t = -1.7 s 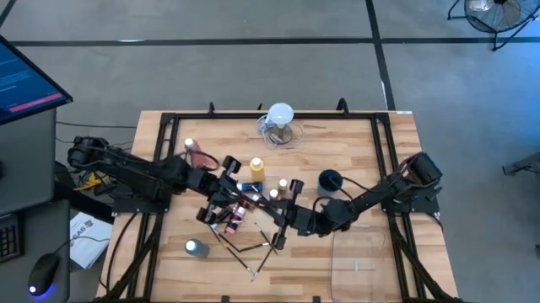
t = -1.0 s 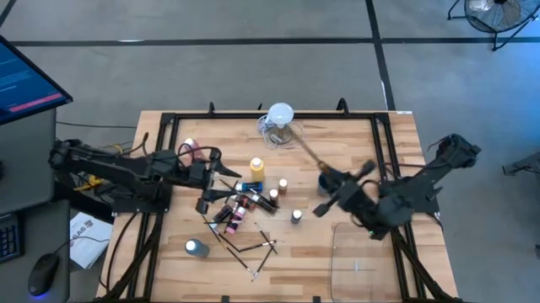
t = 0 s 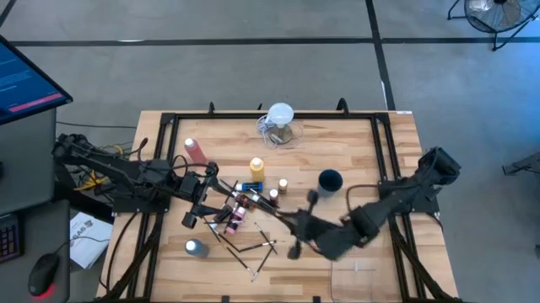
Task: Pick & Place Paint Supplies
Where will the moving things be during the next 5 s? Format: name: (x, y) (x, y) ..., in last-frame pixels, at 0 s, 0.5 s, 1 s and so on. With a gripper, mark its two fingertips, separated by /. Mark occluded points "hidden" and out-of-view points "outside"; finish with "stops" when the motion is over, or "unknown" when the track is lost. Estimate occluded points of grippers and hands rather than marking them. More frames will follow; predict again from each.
long wooden paintbrush: (263, 208) (292, 185) (311, 167) (319, 161) (336, 165) (346, 170) (336, 179) stops
robot's right gripper: (274, 211)/(274, 211) (317, 171)/(317, 171) (322, 174)/(322, 174) (322, 145)/(322, 145) (347, 152)/(347, 152) (348, 174)/(348, 174) (344, 178)/(344, 178) (343, 172)/(343, 172) (347, 175)/(347, 175) stops

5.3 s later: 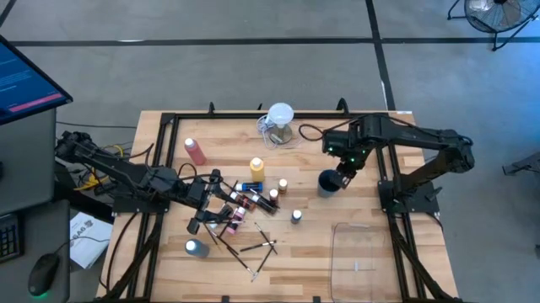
robot's left gripper: (238, 203)/(233, 217) (238, 203)/(233, 217) (233, 217)/(226, 231) (223, 222)/(215, 236) (222, 223)/(214, 236) (224, 213)/(218, 227) (220, 205)/(213, 219) stops
robot's right gripper: (344, 173)/(347, 169) (311, 150)/(314, 144) (286, 198)/(286, 190) (273, 210)/(272, 203) (274, 236)/(273, 228) (276, 250)/(278, 243) (272, 265)/(275, 259) (271, 251)/(273, 248) (268, 254)/(269, 251) (263, 242)/(264, 238) (244, 250)/(245, 246)

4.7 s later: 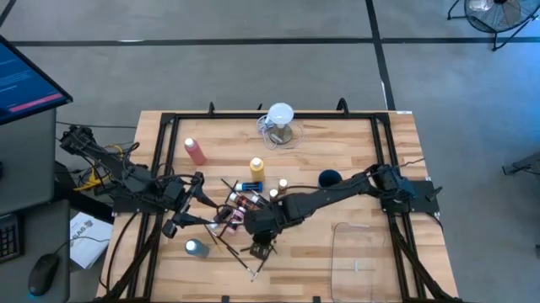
thin black paintbrush: (266, 238) (266, 238) (266, 238) (266, 238) (266, 238) hidden hidden hidden (303, 229) (307, 228) (310, 225)
robot's right gripper: (254, 245)/(256, 241) (244, 250)/(245, 246) (242, 250)/(243, 247) (237, 253)/(238, 249) (251, 250)/(252, 246) (267, 243)/(269, 239) (266, 244)/(267, 240) (263, 244)/(267, 237) (260, 246)/(262, 239) (272, 244)/(272, 237) (276, 245)/(276, 238)

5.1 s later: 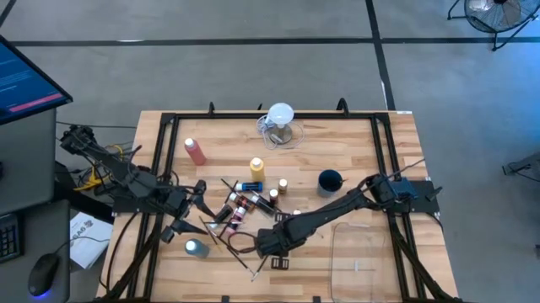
black paintbrush with silver ferrule: (259, 246) (259, 246) (259, 246) (259, 246) (260, 244) (264, 241) (263, 231) (261, 222) (258, 213) (256, 204) (256, 201)
robot's left gripper: (218, 218)/(210, 231) (219, 217)/(210, 231) (218, 217)/(210, 231) (219, 217)/(210, 231) (218, 217)/(210, 231) (219, 217)/(210, 231) (226, 208)/(222, 222) (242, 207)/(239, 221) (250, 197)/(249, 210) stops
robot's right gripper: (276, 247)/(276, 239) (275, 246)/(275, 238) (276, 246)/(277, 239) (277, 245)/(277, 239) (280, 241)/(280, 241) (285, 239)/(285, 239) (284, 233)/(284, 233) (281, 214)/(281, 214) (282, 212)/(282, 212) stops

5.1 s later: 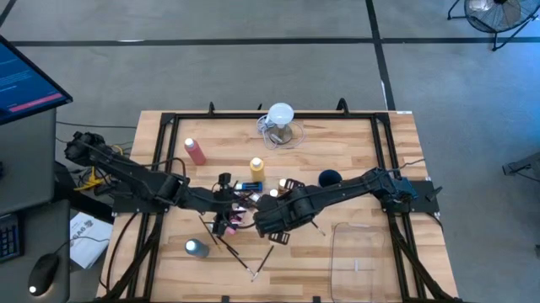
black paintbrush with silver ferrule: (256, 201) (256, 201) (257, 203) (258, 206) (251, 211) (241, 216) (231, 222) (232, 217) (233, 213) stops
robot's left gripper: (248, 201)/(247, 209) (247, 204)/(247, 206) (247, 202)/(247, 203) (248, 203)/(248, 203) (237, 234)/(237, 234) (221, 232)/(220, 232) (222, 224)/(221, 225) (225, 220)/(225, 220) (228, 216)/(228, 216) stops
robot's right gripper: (281, 209)/(281, 209) (281, 209)/(281, 209) (281, 204)/(281, 204) (282, 199)/(282, 199) (277, 222)/(279, 213) (253, 251)/(252, 238) (249, 211)/(248, 199) (244, 221)/(241, 208) (228, 223)/(225, 208) (227, 220)/(225, 209) (225, 210)/(225, 209)

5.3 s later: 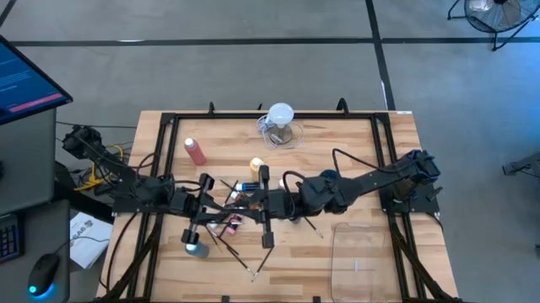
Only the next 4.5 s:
black paintbrush with silver ferrule: (235, 209) (246, 202) (261, 196) (285, 188) (320, 178) (329, 179) (330, 179) (330, 178) (329, 178) hidden
robot's left gripper: (230, 210)/(229, 214) (233, 198)/(231, 214) stops
robot's right gripper: (227, 208)/(227, 207) (239, 201)/(239, 201) (256, 195)/(256, 195) (280, 186)/(280, 186) (320, 170)/(320, 170) (323, 173)/(323, 173) (326, 171)/(326, 171) (326, 171)/(327, 169) stops

